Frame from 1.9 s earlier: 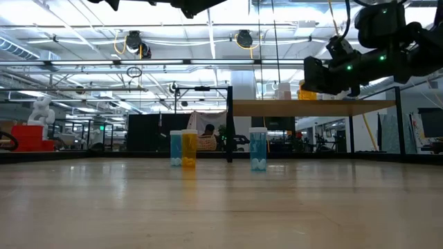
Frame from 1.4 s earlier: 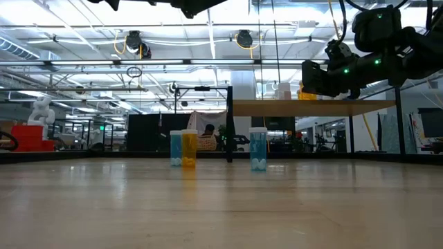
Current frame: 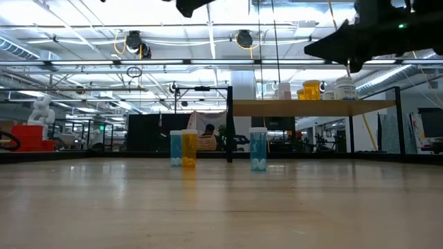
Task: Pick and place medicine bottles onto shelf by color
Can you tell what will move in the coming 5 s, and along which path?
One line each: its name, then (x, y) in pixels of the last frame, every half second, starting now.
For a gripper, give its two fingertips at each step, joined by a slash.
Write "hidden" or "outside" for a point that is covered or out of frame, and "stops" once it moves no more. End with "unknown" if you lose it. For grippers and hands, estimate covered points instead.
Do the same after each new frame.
robot's left gripper: outside (225, 17)/outside (241, 81)/(250, 73) (245, 116)/(258, 113) (251, 120)/(266, 114) (252, 118)/(267, 113) (255, 123)/(269, 117) (253, 123)/(267, 119) (254, 126)/(264, 123) (257, 126)/(267, 122) (259, 136)/(270, 133)
robot's right gripper: (304, 51)/(304, 52) (314, 47)/(314, 47) (317, 55)/(316, 55) stops

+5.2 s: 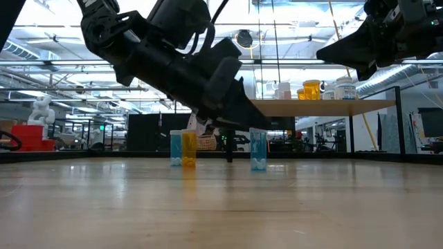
blue pill bottle with white cap: (258, 149) (258, 149) (258, 149) (256, 142) (247, 102) (239, 65) (239, 39) (240, 29) (246, 43) (256, 68) (258, 85)
robot's left gripper: (261, 131)/(270, 128) (261, 132)/(268, 130) (261, 130)/(268, 129) (261, 129)/(267, 128) (259, 93)/(263, 89) (239, 54)/(243, 49) (243, 25)/(247, 21) (235, 16)/(238, 12) (249, 29)/(253, 26) (259, 60)/(263, 57) (255, 74)/(260, 71)
robot's right gripper: (317, 56)/(317, 56) (317, 56)/(317, 56) (317, 56)/(317, 56) (317, 56)/(317, 56) (317, 56)/(317, 56) (317, 56)/(317, 56) (317, 56)/(317, 56) (311, 57)/(311, 57) (303, 58)/(303, 58) stops

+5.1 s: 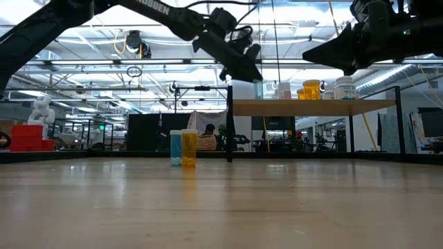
blue pill bottle with white cap: (258, 88) (259, 95) stops
robot's left gripper: (256, 79)/(261, 77) (257, 86)/(262, 84) (258, 89)/(263, 87) (259, 91)/(264, 89) (259, 92)/(266, 89) (257, 82)/(267, 78) (245, 51)/(254, 46) (214, 47)/(219, 41) (181, 96)/(183, 95) (174, 127)/(171, 129) (177, 136)/(175, 139)
robot's right gripper: (302, 58)/(302, 58) (302, 58)/(302, 58) (302, 58)/(302, 58) (302, 58)/(302, 58) (302, 58)/(302, 58) (302, 58)/(302, 58) (303, 66)/(303, 66) (305, 65)/(305, 65) (305, 65)/(305, 65) (306, 69)/(306, 70) (306, 69)/(306, 70)

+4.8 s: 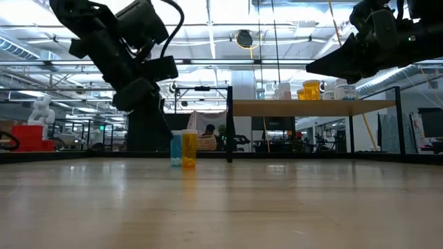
blue pill bottle with white cap: (176, 148) (176, 148) (176, 148) (176, 148) (179, 146) (192, 118) (213, 75) (218, 59) (224, 42) (232, 31) (245, 40)
robot's left gripper: (175, 135)/(173, 138) (181, 137)/(180, 140) (181, 138)/(180, 141) (181, 138)/(181, 140) (183, 137)/(182, 139) (195, 112)/(194, 112) (213, 71)/(213, 69) (223, 42)/(224, 40) (223, 32)/(225, 30) (228, 23)/(230, 20) (230, 25)/(233, 23)

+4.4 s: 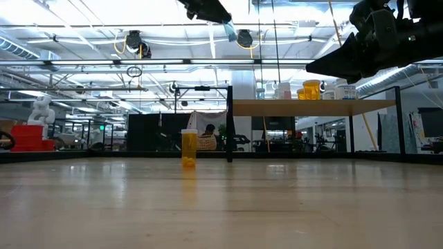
blue pill bottle with white cap: (229, 29) (243, 39) (256, 48) (261, 62) (260, 76) (263, 82) (265, 88) (261, 92) stops
robot's left gripper: (227, 23)/(230, 21) (228, 23)/(231, 20) (255, 34)/(258, 32) (257, 54)/(260, 52) (258, 70)/(261, 68) (259, 75)/(262, 73) (262, 76)/(265, 74) (261, 85)/(264, 85) (260, 85)/(264, 84) (257, 74)/(263, 73) (250, 90)/(253, 89)

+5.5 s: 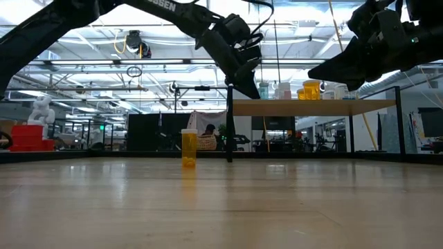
orange pill bottle with white cap: hidden hidden hidden hidden hidden hidden hidden hidden hidden (431, 95) (350, 65)
robot's left gripper: (256, 98)/(258, 98) (247, 96)/(249, 95) (249, 60)/(249, 59) (244, 67)/(243, 67) (265, 57)/(265, 55) (273, 44)/(273, 39) (276, 39)/(277, 33) (277, 38)/(279, 32) (280, 35)/(282, 28) (284, 43)/(290, 32) (299, 37)/(312, 22)
robot's right gripper: (308, 75)/(308, 76) (308, 76)/(308, 76) (312, 67)/(312, 68) (376, 6)/(368, 19) outside outside outside outside outside outside (340, 43)/(334, 52)

